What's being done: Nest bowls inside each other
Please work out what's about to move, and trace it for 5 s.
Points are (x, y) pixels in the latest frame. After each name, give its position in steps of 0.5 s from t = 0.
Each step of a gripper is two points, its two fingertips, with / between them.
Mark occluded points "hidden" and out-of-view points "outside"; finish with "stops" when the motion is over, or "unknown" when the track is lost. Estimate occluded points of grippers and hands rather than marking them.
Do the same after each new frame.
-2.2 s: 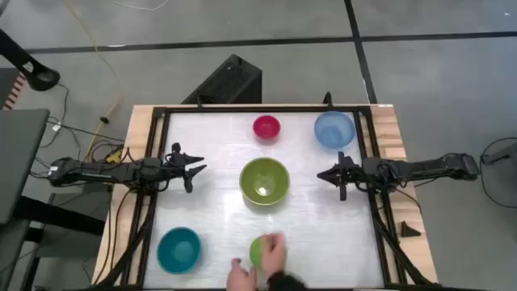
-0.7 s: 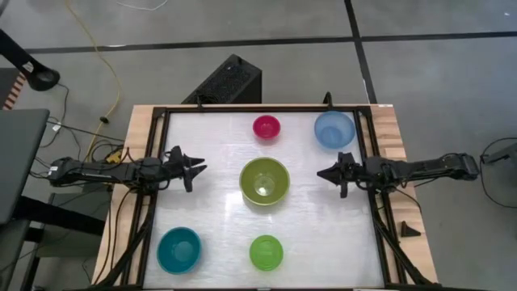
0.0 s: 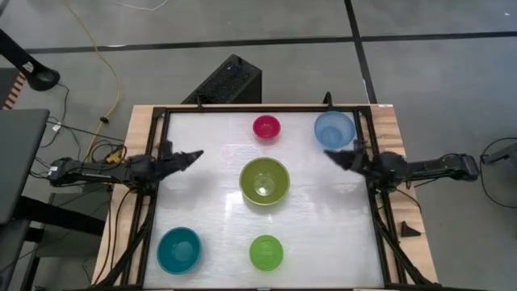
translucent blue bowl: (334, 130) (334, 130) (334, 130) (334, 130) (334, 130) (327, 131) (305, 132) (291, 146) (277, 161) (263, 175) (264, 175)
robot's left gripper: (203, 151)/(202, 151) (180, 131)/(178, 133) (185, 133)/(184, 135) (187, 133)/(186, 136) (188, 133)/(187, 135) (188, 134)/(187, 135) (188, 133)/(187, 135) (189, 134)/(188, 135) (194, 139)/(192, 141) (194, 139)/(192, 141) (193, 185)/(188, 187)
robot's right gripper: (324, 149)/(324, 149) (369, 103)/(368, 102) (338, 76)/(339, 75) (313, 127)/(317, 122) (316, 142)/(323, 134) (314, 151)/(316, 149) (293, 143)/(293, 143) (262, 178)/(262, 177) (262, 193)/(262, 192) (259, 197)/(260, 192) (254, 175)/(258, 163)

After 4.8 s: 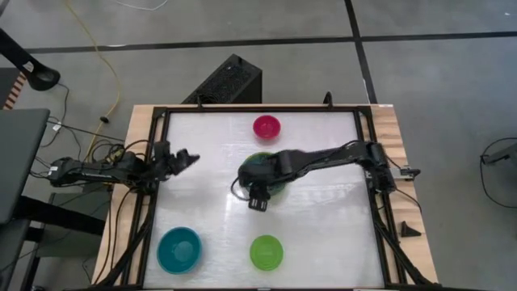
teal bowl: (179, 251) (179, 251) (179, 251) (204, 221) (229, 192) (247, 173) (261, 175) stops
robot's left gripper: (198, 159)/(195, 161) (196, 203)/(193, 206) (185, 228)/(184, 234) (186, 236)/(186, 239) (234, 187)/(234, 187) (254, 161)/(254, 161) (264, 166)/(265, 166) (258, 158)/(262, 163) (249, 137)/(254, 144) (221, 129)/(227, 136) (213, 129)/(219, 137)
robot's right gripper: (251, 192)/(254, 181) (282, 135)/(289, 125) (312, 119)/(320, 110) (301, 121)/(309, 112) (292, 133)/(299, 123) (297, 167)/(303, 159) (313, 195)/(318, 189) (309, 211)/(314, 204) (283, 231)/(288, 225) (276, 248)/(281, 243) (270, 251)/(271, 251)

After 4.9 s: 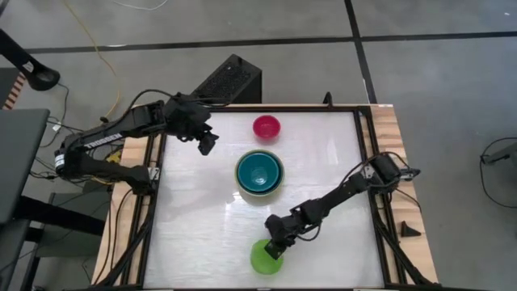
small lime green bowl: (267, 256) (262, 236) (263, 174) (266, 170) (262, 171) stops
small pink bowl: (267, 128) (267, 128) (267, 128) (267, 128) (267, 128) (267, 128) (267, 128) (268, 128) (275, 129) (279, 132) (277, 133)
robot's right gripper: (271, 253)/(273, 252) (263, 232)/(263, 232) (267, 167)/(268, 167) (269, 162)/(269, 162) (263, 164)/(265, 160) (266, 155)/(271, 146) (263, 132)/(267, 127) (262, 136)/(266, 129) (266, 141)/(270, 135) (273, 143)/(274, 141) (273, 145)/(273, 145)

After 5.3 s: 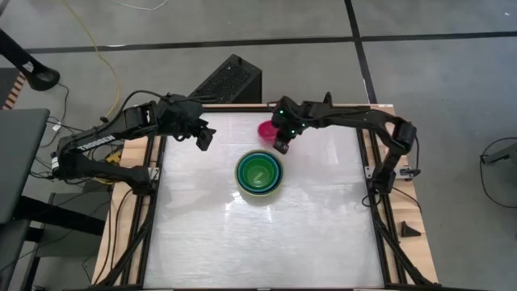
small pink bowl: (271, 132) (268, 125) (267, 121) (267, 122) (268, 122) (273, 126) (271, 138) (260, 160) (258, 171) stops
robot's left gripper: (209, 123)/(216, 130) (210, 124)/(217, 131) (211, 127)/(218, 133) (211, 127)/(218, 133) (211, 131)/(218, 138) (212, 130)/(219, 136) (215, 127)/(221, 134) (209, 121)/(215, 128) (206, 122)/(211, 127) (202, 122)/(208, 127) (198, 121)/(203, 127)
robot's right gripper: (274, 140)/(274, 140) (271, 149)/(274, 141) (272, 150)/(276, 141) (264, 136)/(268, 126) (264, 134)/(267, 127) (268, 137)/(268, 136) (266, 145)/(266, 144) (254, 175)/(254, 174) (252, 187)/(252, 186) (253, 186)/(254, 183) (249, 190)/(252, 179)

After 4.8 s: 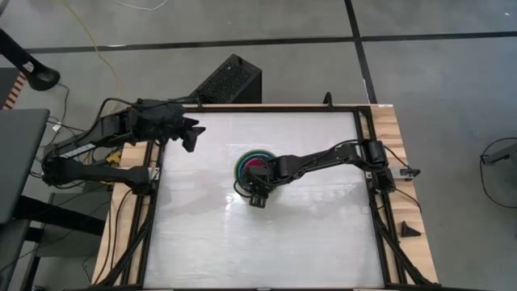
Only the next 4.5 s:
robot's left gripper: (200, 122)/(206, 127) (190, 120)/(195, 127) (161, 124)/(164, 130) (169, 133)/(170, 139) (175, 131)/(177, 137) (190, 137)/(190, 142) (195, 141)/(196, 145) (201, 147)/(201, 151) (204, 160)/(206, 164) (204, 159)/(206, 165)
robot's right gripper: (251, 188)/(252, 182) (247, 184)/(250, 172) (276, 150)/(282, 137) (321, 141)/(327, 131) (354, 138)/(354, 128) (351, 149)/(348, 142) (338, 156)/(335, 150) (331, 155)/(329, 150) (323, 163)/(324, 157) (321, 169)/(323, 159)

